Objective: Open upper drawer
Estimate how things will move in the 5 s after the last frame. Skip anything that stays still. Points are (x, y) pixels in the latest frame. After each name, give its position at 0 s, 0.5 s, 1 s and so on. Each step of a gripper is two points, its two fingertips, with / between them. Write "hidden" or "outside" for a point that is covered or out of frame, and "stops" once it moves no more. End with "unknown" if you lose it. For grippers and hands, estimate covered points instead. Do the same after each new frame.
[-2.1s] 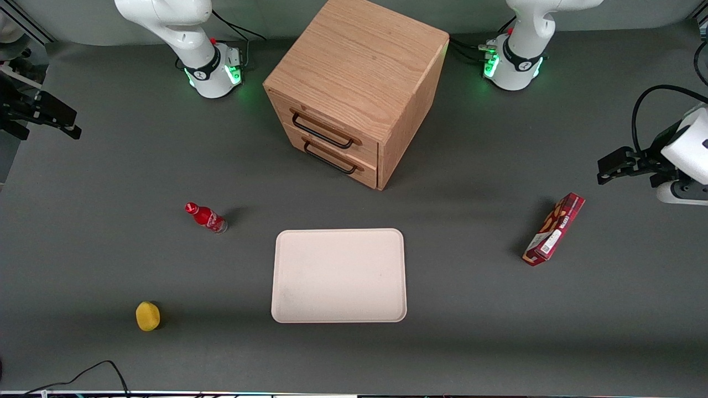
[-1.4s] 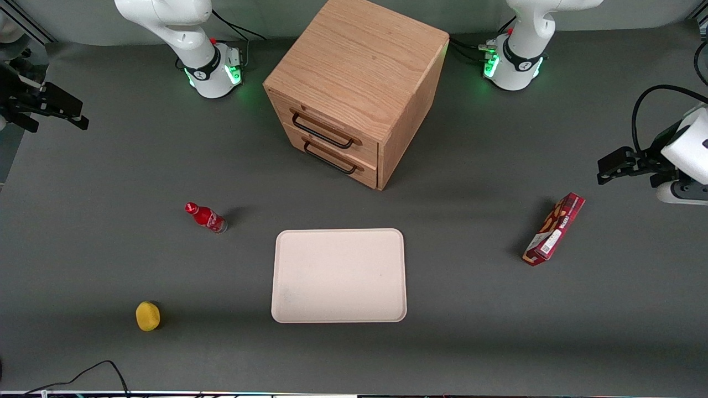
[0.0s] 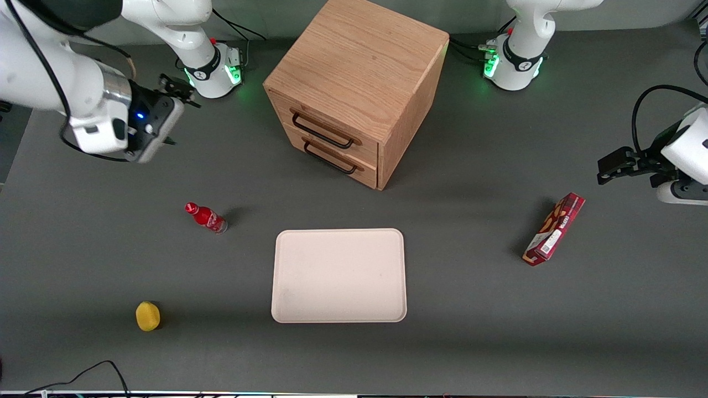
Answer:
gripper: (172, 140)/(195, 107) (223, 171)/(239, 136) (274, 179)/(290, 146) (280, 178)/(296, 145) (294, 178)/(310, 146) (301, 170)/(317, 139) (301, 160)/(317, 129) (308, 159)/(323, 128) (310, 160)/(327, 130) (311, 163)/(327, 133) (311, 165)/(327, 136)

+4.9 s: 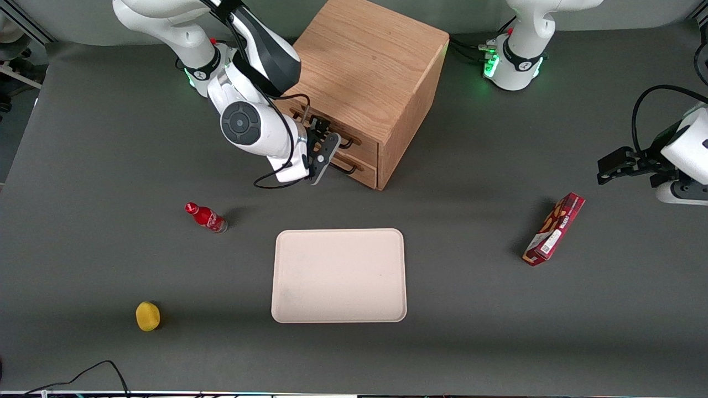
wooden upper drawer with black handle: (346, 98) (346, 99) (343, 104) (335, 116) (328, 127) (322, 136) (315, 145) (310, 153) (305, 158) (301, 166) (301, 167)
gripper: (311, 164)/(327, 135) (310, 167)/(327, 138) (306, 175)/(323, 146) (299, 190)/(317, 161) (289, 202)/(308, 174) (282, 211)/(301, 183) (274, 220)/(293, 191) (268, 228)/(286, 200) (262, 235)/(281, 206) (250, 241)/(269, 212) (249, 243)/(268, 214)

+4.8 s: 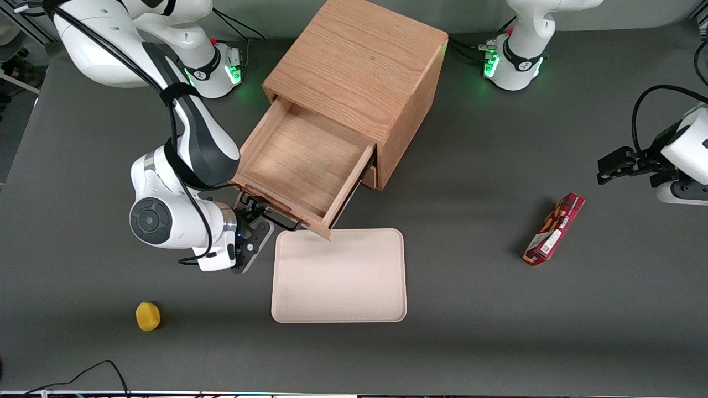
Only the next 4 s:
gripper: (249, 242)/(268, 213) (251, 244)/(269, 215) (252, 248)/(271, 219) (247, 244)/(266, 214) (234, 232)/(254, 200) (198, 191)/(223, 156) (126, 150)/(161, 123) (78, 115)/(120, 101) (69, 131)/(113, 123)

